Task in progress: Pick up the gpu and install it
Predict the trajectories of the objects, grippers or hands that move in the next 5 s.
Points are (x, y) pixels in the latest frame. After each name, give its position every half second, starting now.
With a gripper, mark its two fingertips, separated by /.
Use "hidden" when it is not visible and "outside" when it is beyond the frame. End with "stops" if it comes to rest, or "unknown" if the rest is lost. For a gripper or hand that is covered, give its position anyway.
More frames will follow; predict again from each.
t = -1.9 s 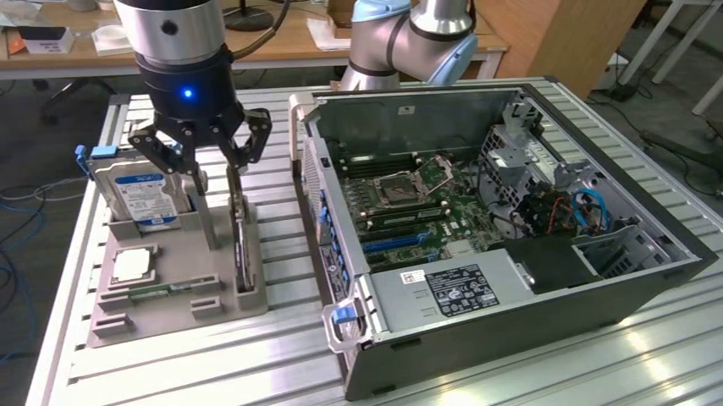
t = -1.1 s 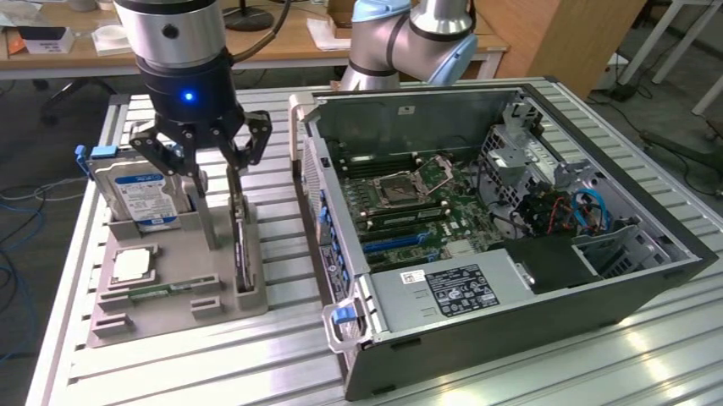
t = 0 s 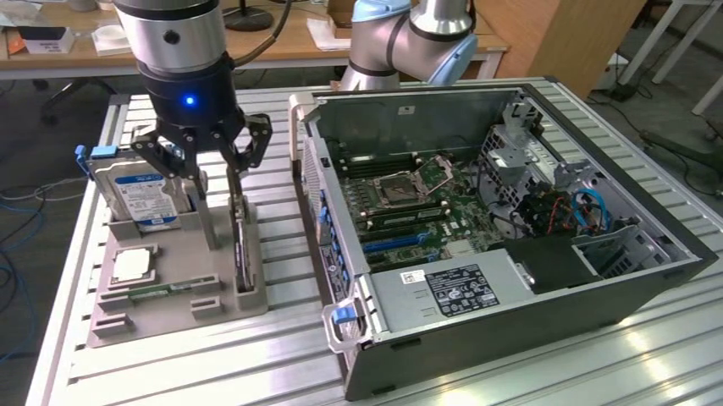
gripper: (238, 193)/(206, 198) (238, 194)/(206, 199) (238, 196)/(206, 200) (238, 197)/(207, 202) (239, 199)/(207, 203) (239, 200)/(208, 205) (239, 202)/(208, 207) (240, 205)/(209, 209) (241, 206)/(211, 211) (251, 207)/(221, 212) (252, 211)/(222, 216)

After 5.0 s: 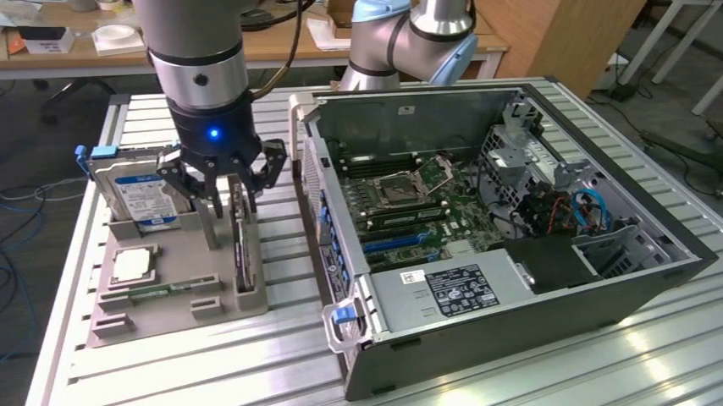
gripper: (252, 211)/(222, 216) (252, 218)/(222, 223) (253, 222)/(223, 226) (253, 227)/(223, 231) (254, 232)/(224, 236) (254, 235)/(225, 239) (255, 238)/(226, 241) (254, 240)/(226, 244) stops

